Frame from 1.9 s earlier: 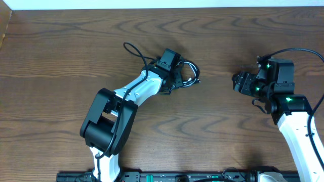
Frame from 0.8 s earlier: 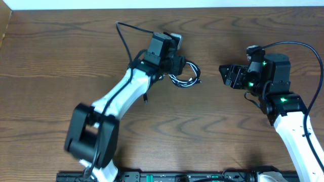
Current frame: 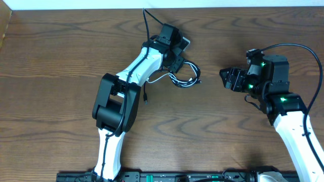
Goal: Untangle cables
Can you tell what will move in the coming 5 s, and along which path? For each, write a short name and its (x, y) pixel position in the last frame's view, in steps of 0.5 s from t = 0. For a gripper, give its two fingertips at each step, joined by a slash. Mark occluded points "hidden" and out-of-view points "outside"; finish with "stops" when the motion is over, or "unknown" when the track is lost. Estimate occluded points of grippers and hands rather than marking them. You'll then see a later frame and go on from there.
black cable: (180, 76) (180, 76) (181, 76) (187, 72) (200, 66) (206, 72) (208, 74) (209, 74) (209, 75) (204, 78) (201, 79)
white cable: (182, 75) (182, 75) (182, 75) (188, 71) (203, 65) (209, 71) (213, 73) (214, 74) (213, 76) (207, 77) (204, 78)
robot's left gripper: (174, 60)/(183, 66) (175, 63)/(180, 66) (177, 66)/(178, 66) (182, 59)/(183, 59) (196, 56)/(197, 56) (202, 59)/(202, 59) (206, 60)/(206, 61) stops
robot's right gripper: (220, 72)/(236, 74) (220, 72)/(236, 74) (220, 72)/(236, 74) (220, 70)/(236, 73) (220, 69)/(236, 71) (222, 68)/(235, 70) (225, 71)/(231, 72) (231, 70)/(231, 70) (231, 75)/(231, 75) (222, 74)/(229, 75) (219, 74)/(226, 75)

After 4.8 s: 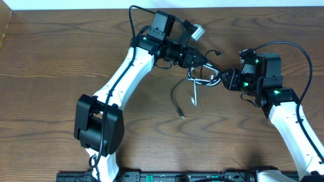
black cable: (200, 79) (203, 79) (205, 79) (206, 79) (204, 78) (203, 77) (202, 73) (203, 70) (203, 68) (201, 65) (208, 62)
white cable: (203, 78) (205, 79) (207, 79) (209, 79) (208, 79) (206, 77) (205, 74) (206, 70) (206, 67) (204, 63) (209, 59)
robot's left gripper: (207, 60)/(208, 61) (208, 60)/(208, 61) (213, 63)/(214, 63) (216, 62)/(217, 62) (215, 61)/(216, 61) (213, 59)/(213, 59) (212, 57)/(212, 57) (213, 50)/(214, 50) (211, 47)/(212, 47) (212, 44)/(212, 43) (209, 41)/(209, 40)
robot's right gripper: (219, 74)/(226, 75) (220, 73)/(226, 74) (222, 73)/(222, 73) (223, 75)/(223, 75) (223, 76)/(223, 76) (220, 71)/(224, 72) (221, 67)/(227, 68) (222, 69)/(230, 71) (221, 64)/(231, 71) (216, 60)/(221, 64) (224, 54)/(231, 62)

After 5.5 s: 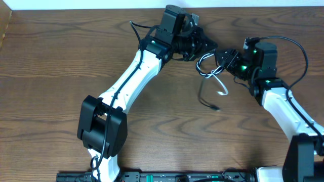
black cable: (209, 72) (209, 74) (213, 76) (219, 85) (228, 84) (201, 90) stops
white cable: (212, 68) (207, 70) (213, 74) (219, 81) (226, 81) (198, 85) stops
robot's left gripper: (217, 46)/(218, 46) (205, 45)/(206, 44) (190, 61)/(191, 61) (173, 63)/(191, 64) (135, 53)/(153, 50) (135, 53)/(153, 49) (146, 55)/(164, 54) (180, 69)/(195, 78) (182, 73)/(193, 80) (184, 66)/(194, 74) (192, 67)/(198, 73)
robot's right gripper: (215, 53)/(223, 59) (216, 65)/(216, 65) (223, 66)/(223, 66) (227, 72)/(227, 72) (230, 60)/(230, 60) (182, 77)/(193, 73) (213, 52)/(231, 51) (238, 56)/(255, 59) (236, 57)/(254, 60) stops

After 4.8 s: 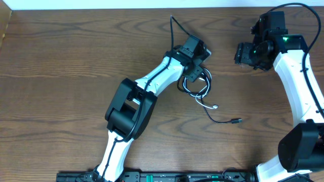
black cable: (201, 89) (201, 89) (198, 81) (196, 72) (197, 69) (194, 67) (191, 66) (184, 63) (188, 62) (198, 66) (198, 66)
white cable: (198, 85) (198, 85) (196, 77) (194, 68) (195, 64) (193, 62) (190, 61) (183, 58) (186, 58) (196, 61) (196, 61)
robot's left gripper: (191, 67)/(199, 74) (192, 68)/(197, 72) (194, 72)/(195, 73) (185, 62)/(186, 63) (185, 53)/(186, 53) (182, 52)/(183, 52) (184, 53)/(184, 53) (170, 49)/(171, 50) (175, 50)/(176, 50) (185, 52)/(185, 52) (185, 51)/(186, 51)
robot's right gripper: (236, 57)/(254, 60) (236, 58)/(254, 61) (235, 58)/(254, 62) (225, 57)/(242, 58) (209, 51)/(221, 50) (200, 58)/(208, 56) (205, 61)/(205, 61) (245, 53)/(245, 53) (224, 51)/(234, 51) (209, 57)/(216, 56) (210, 65)/(218, 63)

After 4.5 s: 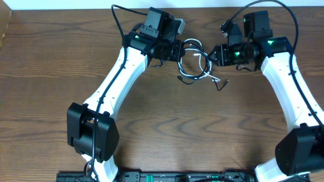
robot's left gripper: (185, 52)/(185, 52) (185, 51)/(186, 51) (185, 53)/(186, 53) (185, 53)/(186, 53) (186, 53)/(187, 53) (183, 52)/(184, 52) (181, 51)/(182, 51) (182, 51)/(183, 52) (189, 54)/(189, 54) (191, 55)/(192, 55) (186, 54)/(186, 54)
robot's right gripper: (209, 57)/(216, 56) (210, 65)/(218, 63) (217, 63)/(226, 62) (213, 63)/(222, 62) (208, 65)/(213, 63) (207, 63)/(207, 63) (212, 55)/(212, 55) (224, 52)/(228, 52) (209, 58)/(215, 56) (216, 58)/(219, 58) (211, 59)/(221, 57)

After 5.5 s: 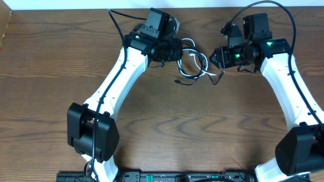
black cable: (195, 65) (195, 65) (195, 65) (195, 66) (194, 66) (197, 70) (205, 76) stops
white cable: (193, 61) (193, 61) (193, 61) (194, 61) (193, 61) (195, 64) (201, 73) stops
robot's left gripper: (182, 53)/(183, 53) (182, 53)/(183, 53) (182, 53)/(183, 53) (182, 53)/(183, 53) (185, 55)/(185, 54) (154, 39)/(155, 38) (138, 27)/(139, 27) (171, 48)/(172, 48) (183, 63)/(185, 63) (180, 68)/(189, 68) (184, 70)/(193, 71)
robot's right gripper: (210, 59)/(220, 57) (207, 61)/(217, 59) (209, 60)/(219, 58) (205, 61)/(215, 58) (203, 66)/(212, 64) (208, 66)/(217, 66) (216, 70)/(223, 71) (225, 63)/(233, 65) (231, 64)/(241, 67) stops

